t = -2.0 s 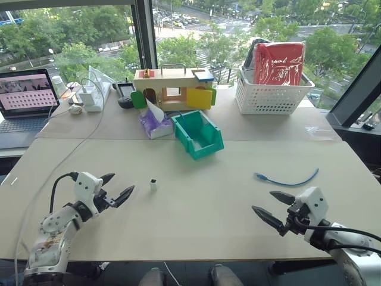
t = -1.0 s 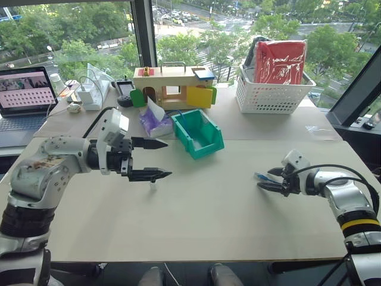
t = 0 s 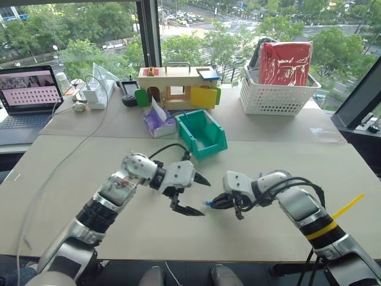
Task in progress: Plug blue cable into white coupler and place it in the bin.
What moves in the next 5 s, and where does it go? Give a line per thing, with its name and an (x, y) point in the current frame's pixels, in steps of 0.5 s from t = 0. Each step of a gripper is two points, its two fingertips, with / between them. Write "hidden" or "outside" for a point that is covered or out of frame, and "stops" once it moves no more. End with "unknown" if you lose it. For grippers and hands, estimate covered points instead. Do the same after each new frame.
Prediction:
blue cable: (235, 198) (236, 199) (237, 200) (239, 198) (246, 186) (245, 187) (246, 185) (258, 175) (273, 161) (258, 172) (257, 175)
left gripper: (211, 185)/(205, 215) (205, 193)/(203, 220) (208, 198)/(209, 220) (210, 201)/(211, 205) (225, 195)/(226, 198) (224, 199)/(225, 202) (226, 196)/(227, 199) (191, 160)/(201, 165) (147, 116)/(168, 123) (126, 182)/(145, 187) (147, 184)/(168, 189)
right gripper: (211, 203)/(210, 206) (216, 192)/(214, 210) (236, 179)/(229, 202) (241, 186)/(233, 204) (228, 214)/(226, 216) (221, 182)/(226, 193) (229, 188)/(231, 194) (240, 178)/(240, 183) (252, 165)/(252, 170) (238, 177)/(238, 182) (237, 180)/(238, 185)

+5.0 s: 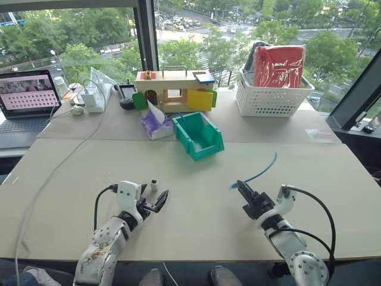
blue cable: (257, 175) (260, 174) (263, 173) (268, 160) (268, 160) (264, 160) (254, 168) (247, 169) (245, 170) (242, 176) (244, 174)
white coupler: (154, 185) (172, 190) (190, 196) (218, 196) (214, 196) (211, 193) (215, 194) (216, 194) (218, 194) stops
left gripper: (147, 184)/(168, 189) (172, 189)/(183, 195) (198, 194)/(198, 201) (226, 193)/(227, 201) (219, 188)/(224, 212) (215, 193)/(217, 199) (217, 194)/(219, 202) (219, 194)/(221, 202) (221, 195)/(223, 203) stops
right gripper: (237, 180)/(238, 185) (240, 179)/(240, 185) (242, 179)/(242, 184) (246, 169)/(246, 175) (245, 169)/(245, 174) (243, 169)/(242, 174) (236, 178)/(236, 182) (229, 178)/(229, 183) (227, 178)/(227, 183) (227, 182)/(227, 187) (228, 181)/(228, 187)

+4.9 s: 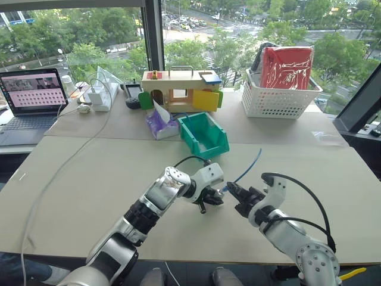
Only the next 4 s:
blue cable: (243, 175) (247, 170) (247, 167) (244, 167) (244, 168) (243, 167) (239, 167) (272, 147) (238, 101)
white coupler: (218, 194) (224, 193) (226, 193) (226, 193) (227, 194) (227, 195) (226, 196) (248, 176) (219, 129)
left gripper: (222, 195)/(224, 203) (226, 193)/(228, 201) (228, 193)/(230, 200) (229, 193)/(230, 201) (229, 194)/(231, 202) (230, 194)/(232, 202) (230, 194)/(233, 202) (227, 184)/(238, 201) (203, 156)/(219, 173)
right gripper: (227, 182)/(227, 187) (231, 180)/(232, 186) (231, 180)/(232, 185) (230, 180)/(231, 186) (230, 182)/(231, 187) (230, 183)/(231, 188) (226, 185)/(227, 190) (254, 163)/(255, 168) (226, 113)/(226, 119)

